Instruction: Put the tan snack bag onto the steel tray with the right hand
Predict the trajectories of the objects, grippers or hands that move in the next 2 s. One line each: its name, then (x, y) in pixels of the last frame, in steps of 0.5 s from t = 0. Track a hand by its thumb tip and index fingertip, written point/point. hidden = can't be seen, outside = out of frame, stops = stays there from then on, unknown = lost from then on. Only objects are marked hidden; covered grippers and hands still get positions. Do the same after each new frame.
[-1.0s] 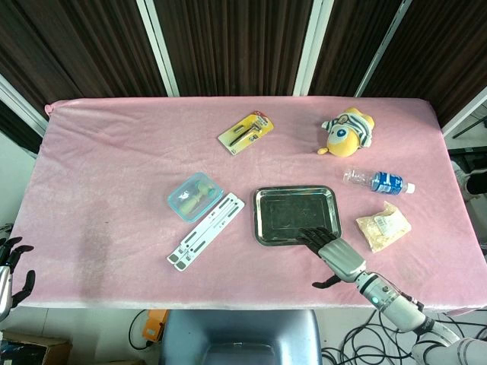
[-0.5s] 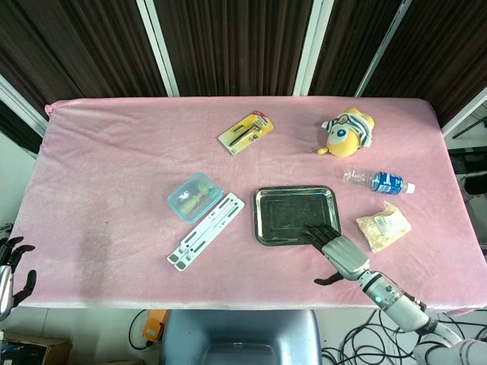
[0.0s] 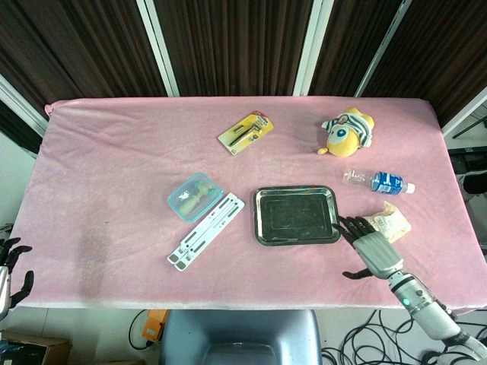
tan snack bag: (384, 227) (384, 227) (384, 227) (385, 226) (348, 218)
right robot hand: (343, 274)/(333, 225) (375, 259)/(370, 211) (385, 246)/(382, 202) (382, 236)/(386, 209) (343, 227)/(348, 205)

